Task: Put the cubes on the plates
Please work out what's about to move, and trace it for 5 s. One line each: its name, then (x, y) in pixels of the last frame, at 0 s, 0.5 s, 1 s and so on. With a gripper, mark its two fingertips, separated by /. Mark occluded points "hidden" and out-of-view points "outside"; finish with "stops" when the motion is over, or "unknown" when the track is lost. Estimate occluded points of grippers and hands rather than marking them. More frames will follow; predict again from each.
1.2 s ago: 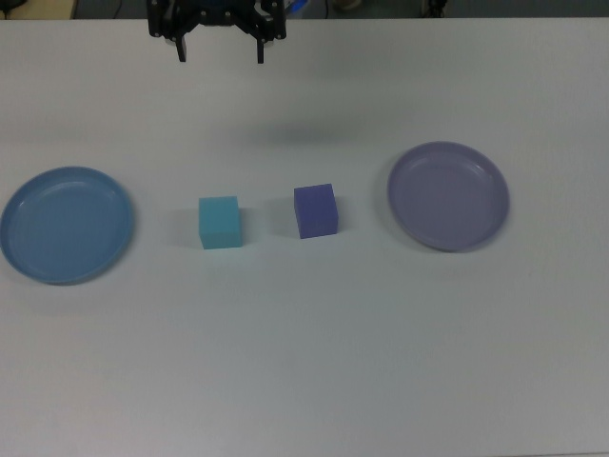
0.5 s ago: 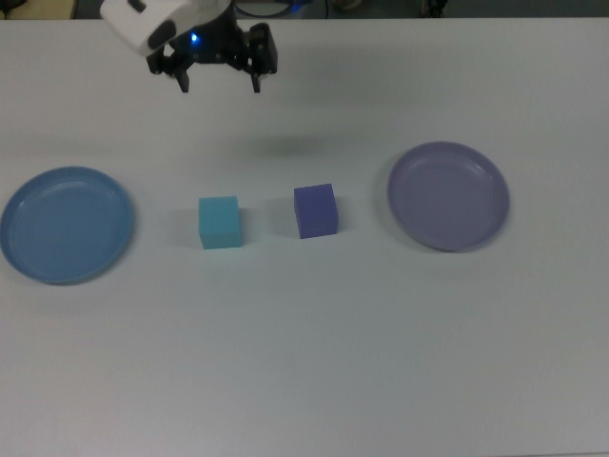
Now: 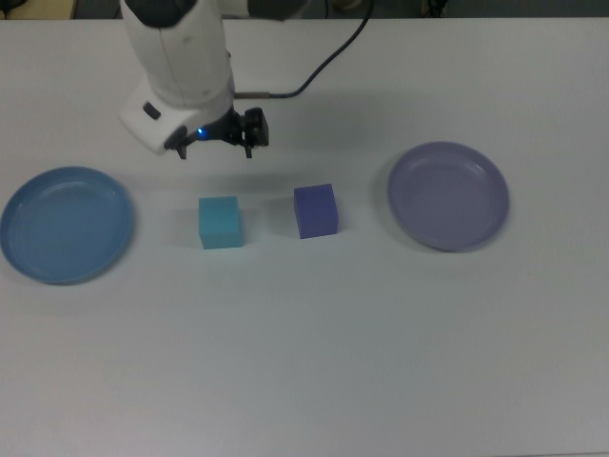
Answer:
light blue cube: (220, 223) (220, 223) (220, 223) (216, 224) (152, 214) (62, 205) (52, 221) (58, 229) stops
gripper: (188, 155)/(248, 154) (192, 184)/(249, 183) (193, 202)/(249, 201) (196, 211)/(245, 216) (157, 206)/(193, 216) (32, 186)/(63, 201) (35, 193)/(80, 214) (75, 206)/(131, 223) (244, 192)/(302, 192) (290, 194)/(345, 188) (282, 216)/(334, 212)

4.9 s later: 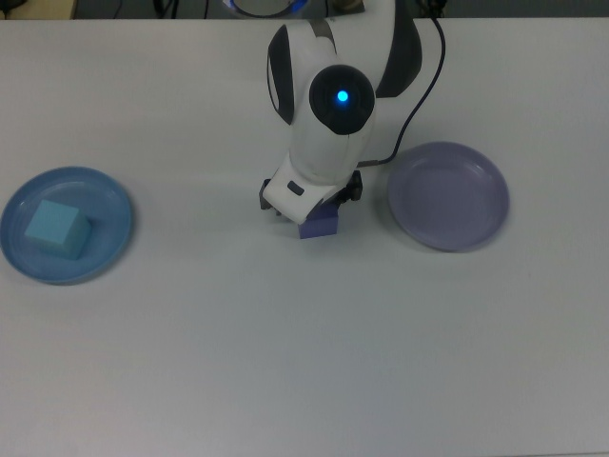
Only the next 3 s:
purple cube: (316, 211) (344, 203) (417, 185) (448, 182) (443, 186) stops
gripper: (282, 212)/(335, 207) (303, 216)/(338, 217) (401, 182)/(436, 181) (432, 179)/(474, 174) (412, 156)/(468, 154) (304, 72)/(372, 81) (204, 78)/(272, 89)

